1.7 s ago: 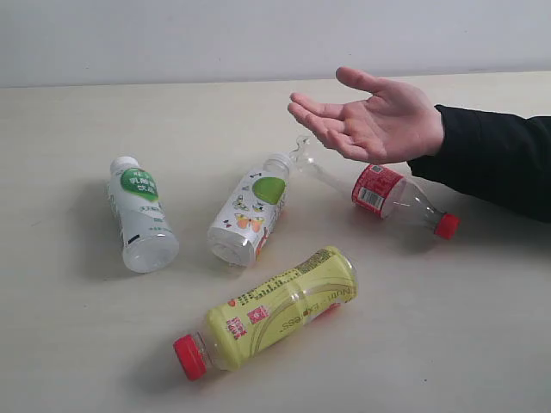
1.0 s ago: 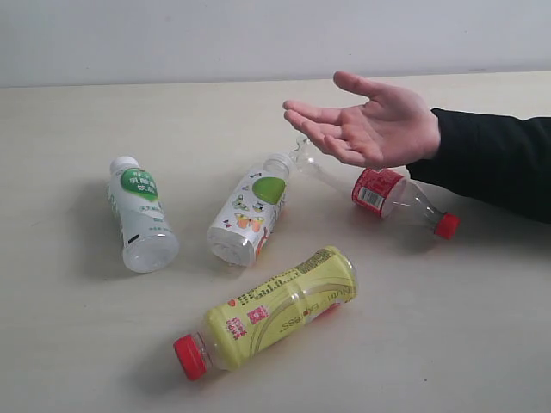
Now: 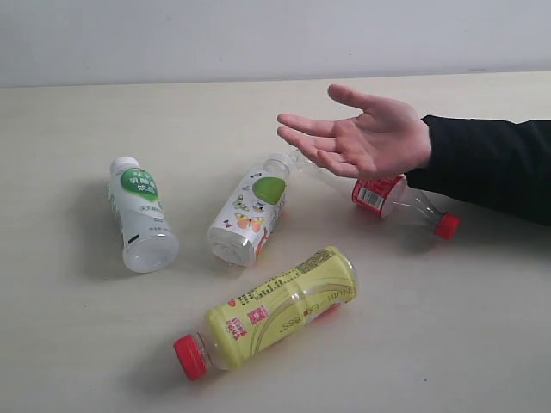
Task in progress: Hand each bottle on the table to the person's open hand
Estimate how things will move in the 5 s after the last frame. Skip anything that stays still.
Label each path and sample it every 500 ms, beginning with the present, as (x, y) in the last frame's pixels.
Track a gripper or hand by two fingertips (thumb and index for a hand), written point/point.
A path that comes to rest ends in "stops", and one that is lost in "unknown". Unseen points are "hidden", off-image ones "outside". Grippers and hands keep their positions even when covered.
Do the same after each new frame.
robot's right gripper: outside outside outside (527, 73)/(527, 73) (549, 83)/(549, 83) outside (520, 264)/(520, 264) (435, 349)/(435, 349) (304, 291)/(295, 233) (262, 297)/(258, 232) (282, 346)/(262, 280)

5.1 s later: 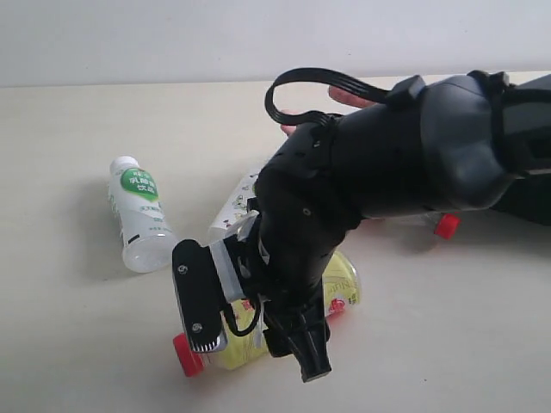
yellow bottle with red cap: (271, 312) (272, 316) (274, 320) (304, 319) (387, 256) (420, 154) (363, 127) (363, 147) (362, 149) (355, 148) (371, 136)
person's hand: (331, 90)/(282, 114) (331, 91)/(282, 115) (331, 91)/(281, 116) (330, 93)/(281, 118) (329, 96)/(281, 121) (337, 101)/(281, 126) (357, 110)/(282, 135) (363, 119)/(287, 141) (364, 119)/(292, 133) (357, 122)/(295, 127) (372, 116)/(331, 115)
robot's right gripper: (280, 345)/(260, 280) (282, 356)/(259, 287) (279, 357)/(263, 295) (272, 377)/(278, 298) (371, 284)/(413, 221) (371, 128)/(434, 107) (314, 133)/(369, 121) (322, 154)/(373, 139) (322, 156)/(372, 141) (319, 141)/(387, 118) (350, 37)/(370, 32)

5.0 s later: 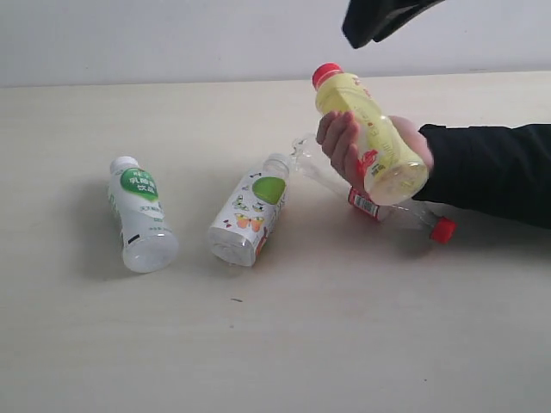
yellow bottle with red cap: (371, 136) (403, 105) (548, 204) (548, 204) (548, 204) (548, 204) (548, 204) hidden hidden hidden hidden
clear cola bottle with red label: (368, 189) (369, 188) (376, 182) (375, 182) (370, 188) stops
person's hand: (372, 116)/(331, 115) (412, 84)/(381, 83) outside outside outside outside outside outside (366, 43)/(304, 88) (341, 70)/(284, 113) (342, 68)/(286, 108)
robot's right gripper: (350, 37)/(370, 32) (503, 81)/(504, 81) outside outside outside outside outside outside outside outside (512, 175)/(515, 172)

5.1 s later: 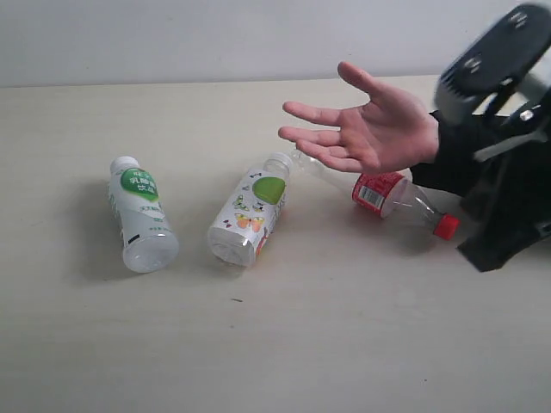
clear cola bottle with red label: (372, 186) (372, 186) (372, 186) (372, 186) (372, 186) (372, 186) (372, 188) (375, 188) (391, 199) (420, 232) (432, 218)
person's hand: (342, 67)/(287, 107) (340, 68)/(286, 103) (338, 72)/(285, 103) (338, 72)/(286, 100) (338, 74)/(286, 100) (337, 75)/(285, 101) (336, 76)/(285, 101) (336, 75)/(286, 98) (341, 67)/(289, 88) (348, 52)/(296, 70) (341, 63)/(292, 81)
robot's right gripper: (476, 201)/(483, 193) (436, 257)/(466, 214) (420, 248)/(455, 202) (427, 245)/(459, 200) (428, 246)/(458, 201) (428, 244)/(457, 201) (429, 250)/(456, 207) (434, 243)/(450, 218) (454, 247)/(473, 221) (511, 309)/(537, 281) (530, 290)/outside

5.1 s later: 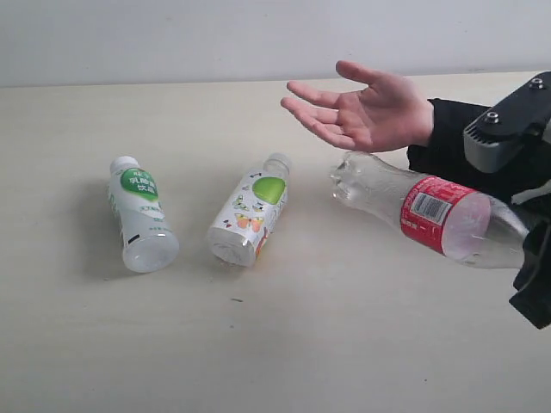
clear cola bottle with red label: (433, 213) (448, 177) (385, 132) (383, 117) (387, 136) (381, 143) (376, 146) (371, 145) (383, 134) (399, 121) hidden
person's hand: (339, 66)/(290, 85) (331, 89)/(283, 116) (337, 105)/(285, 129) (342, 117)/(291, 124) (352, 113)/(293, 126) (353, 106)/(293, 126) (356, 95)/(294, 126) (361, 82)/(296, 118) (371, 65)/(308, 99) (382, 47)/(322, 78) outside
robot's right gripper: (527, 292)/outside (548, 259)/outside (428, 173)/(462, 154) (415, 163)/(450, 149) (426, 204)/(459, 187) (419, 213)/(453, 198) (413, 217)/(447, 203) (397, 224)/(461, 198) (466, 162)/(540, 129) outside (538, 264)/(538, 263)

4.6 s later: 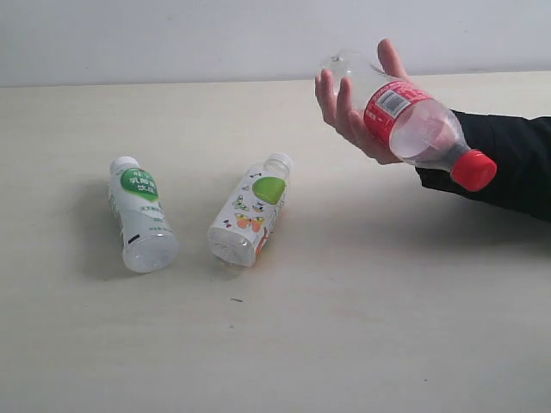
person's hand: (385, 43)/(325, 73) outside outside outside outside outside (448, 1)/(399, 3) (390, 13)/(352, 28) (353, 53)/(306, 79) (341, 67)/(294, 96) (336, 76)/(286, 111)
robot's right gripper: outside (538, 262)/(538, 262) (537, 263)/(538, 262) outside stops

